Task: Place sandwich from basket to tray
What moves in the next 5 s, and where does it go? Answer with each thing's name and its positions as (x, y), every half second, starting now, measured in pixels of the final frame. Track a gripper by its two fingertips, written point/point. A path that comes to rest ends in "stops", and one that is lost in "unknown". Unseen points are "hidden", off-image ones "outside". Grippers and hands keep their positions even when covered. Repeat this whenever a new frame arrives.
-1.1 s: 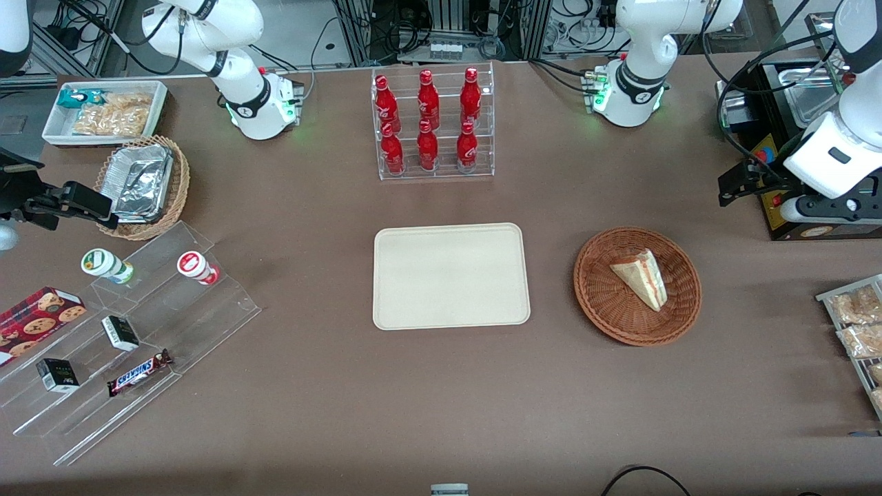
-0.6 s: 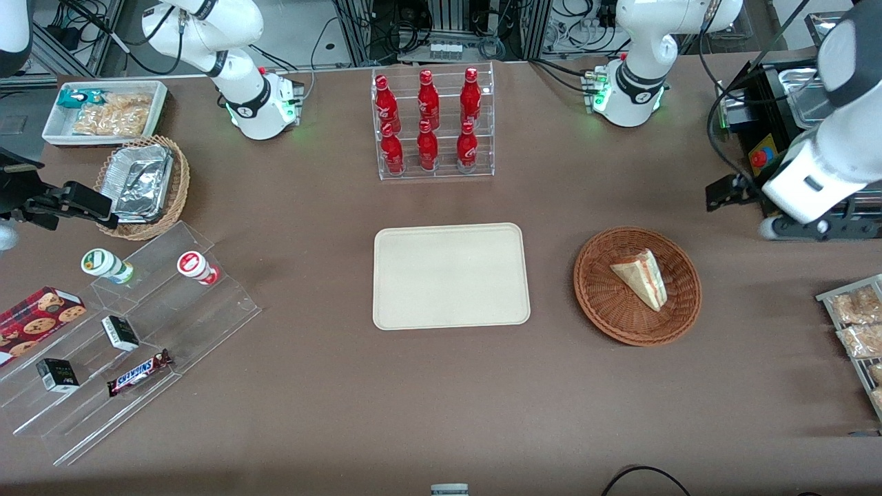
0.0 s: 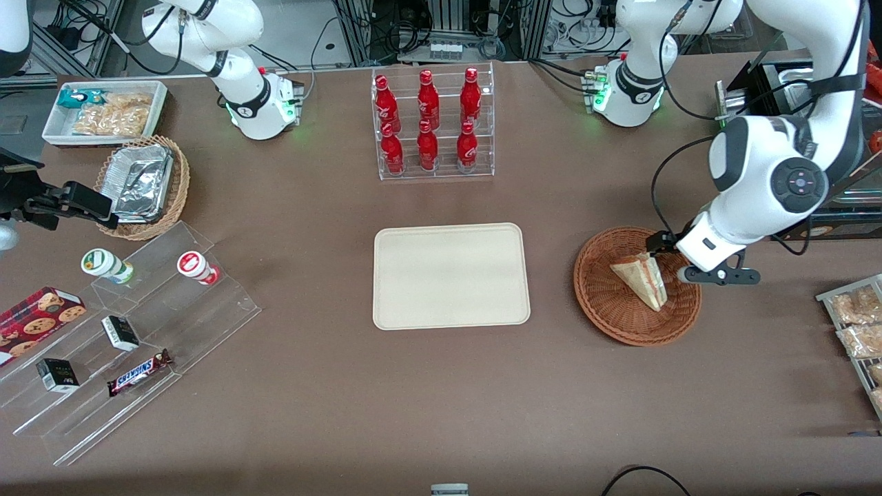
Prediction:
wedge sandwich: (641, 278) (641, 278) (641, 278) (635, 280) (603, 287) (572, 295) (530, 287) (488, 279) (452, 273) stops
gripper: (653, 253)/(696, 255) (639, 268)/(671, 250) (635, 279)/(658, 254) (632, 278)/(651, 256) (638, 272)/(647, 266) (573, 274)/(579, 272) (493, 264)/(499, 263) (452, 256)/(458, 255) (447, 258)/(458, 256) (434, 254)/(472, 248) (494, 264)/(533, 249)

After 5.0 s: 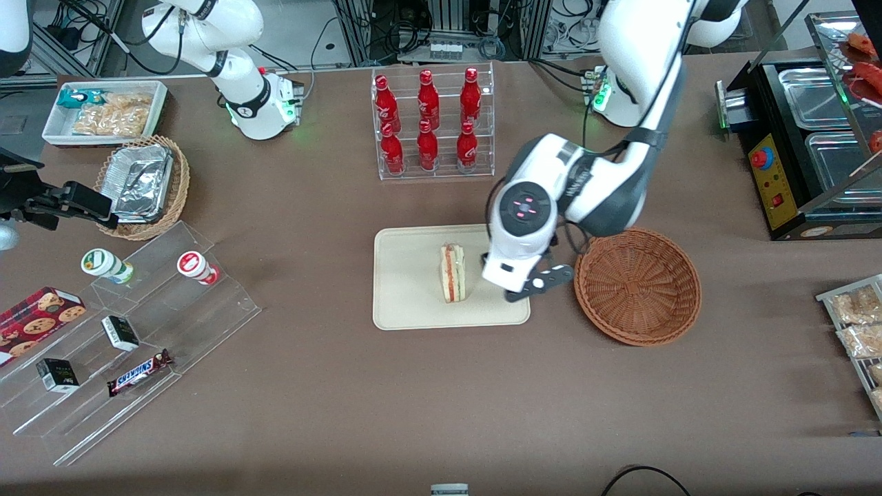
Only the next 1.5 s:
gripper: (500, 266)/(539, 250) (590, 256)/(634, 243) (665, 225)/(715, 222) (727, 199)/(781, 200)

